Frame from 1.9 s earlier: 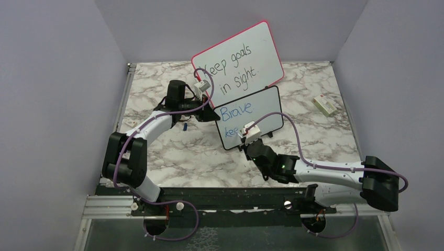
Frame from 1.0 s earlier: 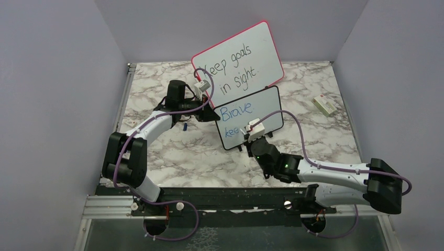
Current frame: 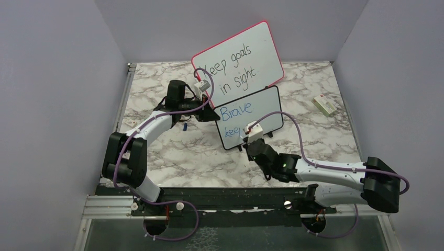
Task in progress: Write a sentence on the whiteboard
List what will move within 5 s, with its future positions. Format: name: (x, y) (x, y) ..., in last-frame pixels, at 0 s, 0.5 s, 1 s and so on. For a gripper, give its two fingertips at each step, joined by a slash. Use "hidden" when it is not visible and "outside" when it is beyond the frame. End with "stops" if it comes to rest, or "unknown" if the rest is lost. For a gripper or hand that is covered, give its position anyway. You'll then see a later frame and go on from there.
white marker with blue ink: (246, 141) (247, 143) (248, 136) (246, 135) (246, 135) (249, 135) (248, 137) (248, 136) (256, 132) (259, 130) (259, 129)
robot's right gripper: (246, 143)/(248, 142) (247, 144)/(249, 143) (247, 137)/(248, 136) (245, 137)/(247, 136) (247, 136)/(249, 135) (249, 136)/(251, 135) (248, 138)/(250, 137) (246, 138)/(248, 138) (255, 132)/(256, 131) (259, 131)/(261, 131) (259, 130)/(261, 130)

